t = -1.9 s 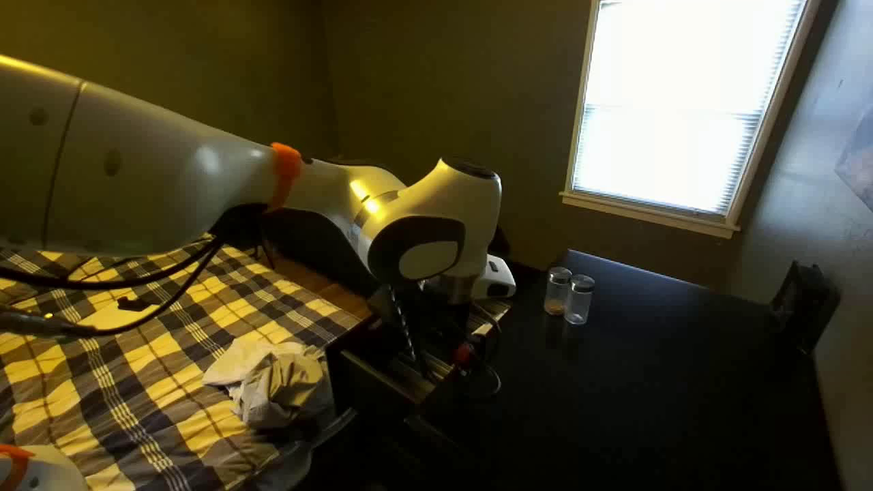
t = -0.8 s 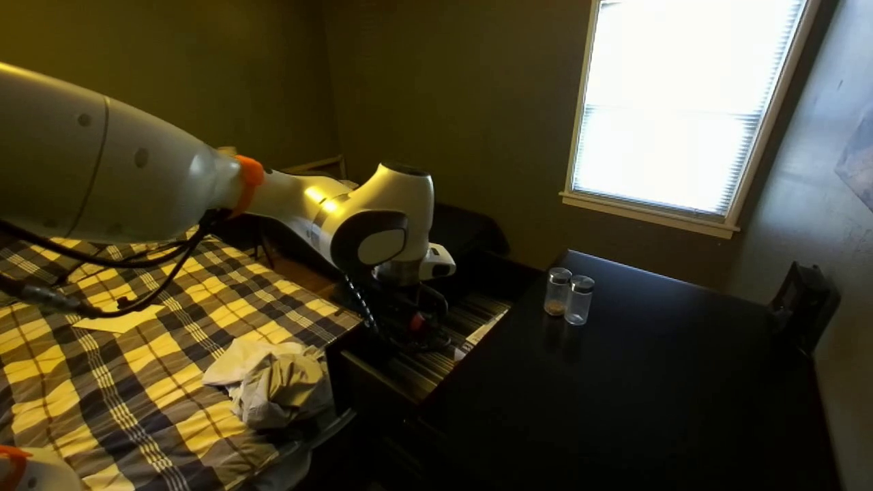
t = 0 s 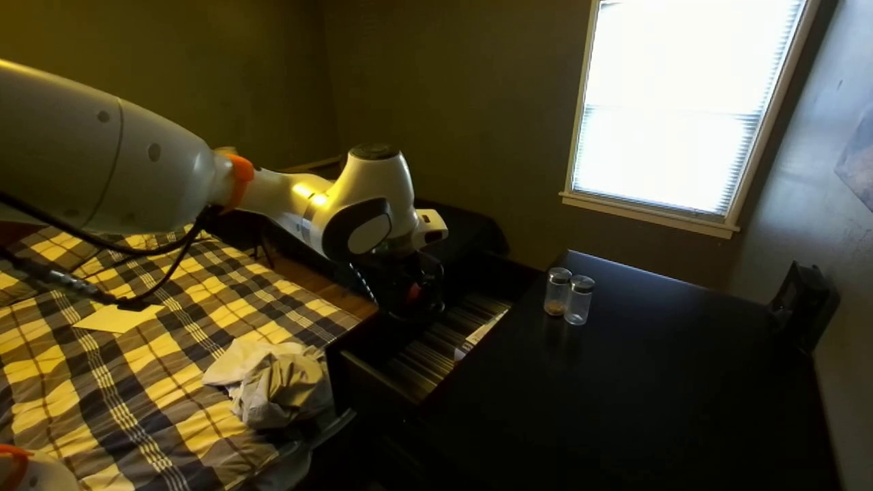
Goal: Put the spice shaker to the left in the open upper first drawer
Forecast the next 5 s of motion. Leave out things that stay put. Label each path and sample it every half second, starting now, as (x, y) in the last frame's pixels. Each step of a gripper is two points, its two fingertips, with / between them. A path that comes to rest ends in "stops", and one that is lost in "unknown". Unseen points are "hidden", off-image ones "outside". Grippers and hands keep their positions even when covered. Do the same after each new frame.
gripper: (430, 311)/(393, 299) (454, 269)/(423, 251) (481, 249)/(453, 229) (482, 248)/(455, 227) (513, 239)/(496, 212) (566, 237)/(556, 207) (564, 247)/(568, 217) (556, 280)/(569, 248) (558, 282)/(571, 250) (560, 293)/(579, 263) (563, 293)/(582, 264)

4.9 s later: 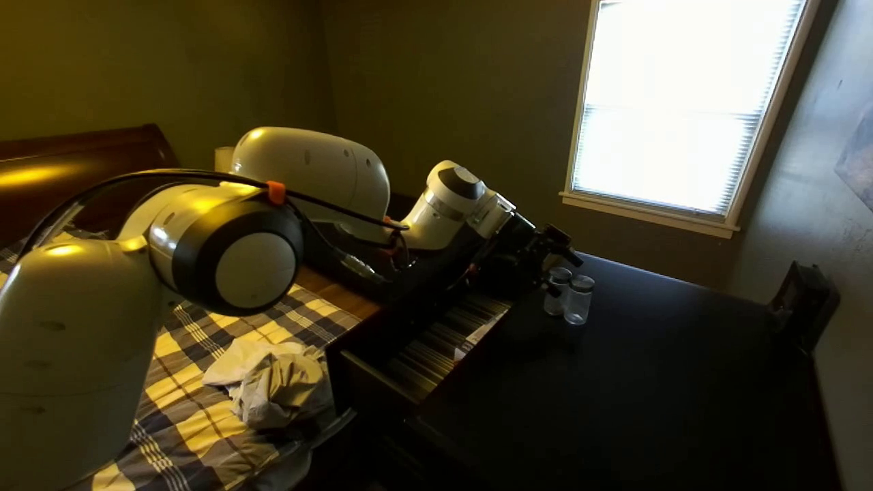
clear shaker with brown spice: (557, 292) (557, 292) (558, 292) (561, 293) (563, 293) (566, 294) (569, 295) (558, 288) (547, 281) (528, 284) (500, 286)
gripper: (562, 292)/(582, 264) (566, 294)/(588, 268) (571, 296)/(592, 272) (581, 297)/(595, 281) (583, 297)/(595, 283) (586, 303)/(596, 292) (584, 302)/(594, 291) (571, 292)/(580, 281) (563, 284)/(570, 274) (546, 285)/(548, 276) (520, 285)/(516, 276)

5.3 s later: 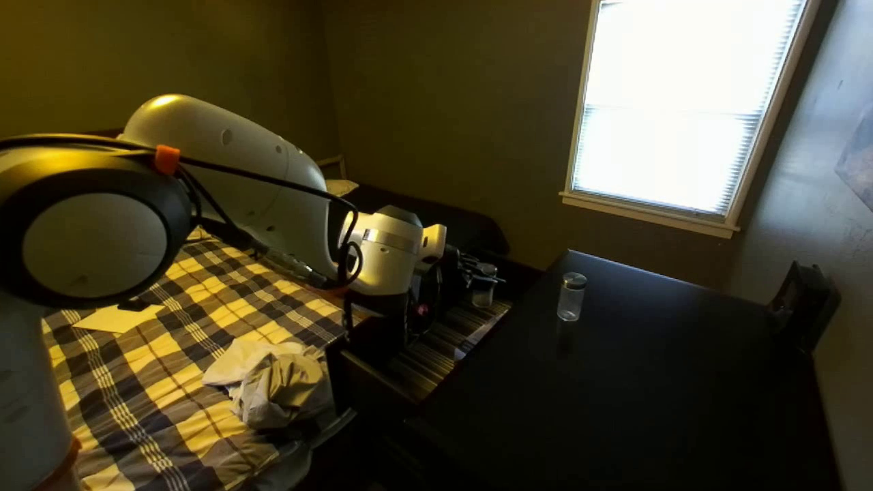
clear shaker with brown spice: (483, 285) (469, 294) (469, 296) (465, 299) (470, 299) (474, 300) (480, 304) (481, 303) (485, 321) stops
gripper: (504, 283)/(497, 274) (487, 291)/(475, 282) (487, 292)/(475, 284) (483, 294)/(471, 286) (476, 288)/(464, 283) (489, 289)/(477, 284) (496, 297)/(484, 292) (496, 291)/(483, 286) (500, 292)/(484, 286) (503, 295)/(478, 285) (491, 299)/(467, 287)

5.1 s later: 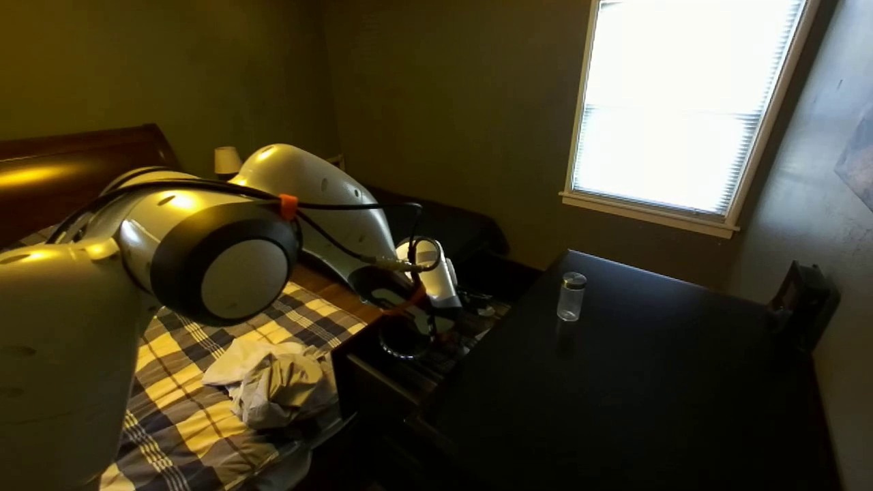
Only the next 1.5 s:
gripper: (489, 298)/(465, 287) (477, 285)/(453, 274) (455, 272)/(435, 258) (437, 271)/(422, 263)

